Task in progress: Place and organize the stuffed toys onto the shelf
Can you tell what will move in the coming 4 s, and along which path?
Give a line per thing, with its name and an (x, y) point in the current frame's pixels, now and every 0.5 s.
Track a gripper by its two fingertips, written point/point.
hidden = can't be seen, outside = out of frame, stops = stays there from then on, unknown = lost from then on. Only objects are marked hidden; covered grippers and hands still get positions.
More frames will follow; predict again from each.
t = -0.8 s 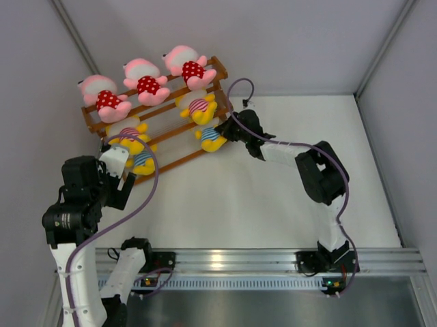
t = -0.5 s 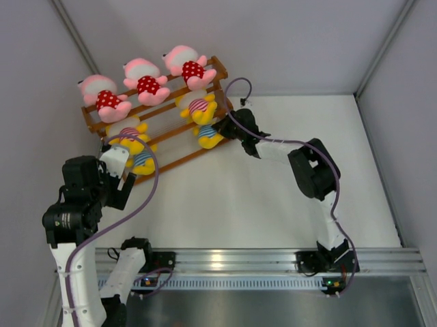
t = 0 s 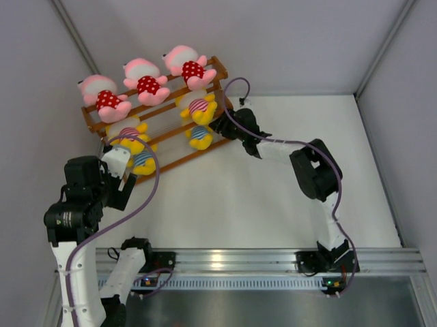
yellow plush with blue-striped shirt: (198, 131) (203, 131) (205, 130) (205, 130) (207, 129) stops
robot's left gripper: (92, 182)/(121, 193) (92, 183)/(122, 193) (92, 182)/(122, 193) (93, 183)/(122, 194) (94, 183)/(123, 194) (94, 183)/(123, 195) (102, 197)/(129, 209) (102, 218)/(129, 224) (93, 220)/(121, 219)
robot's right gripper: (210, 126)/(217, 129) (205, 132)/(215, 135) (212, 139)/(222, 143) (213, 140)/(223, 145) (218, 135)/(219, 135) (218, 134)/(225, 137) (229, 129)/(247, 132) (287, 146)/(308, 154) (297, 155)/(321, 161)

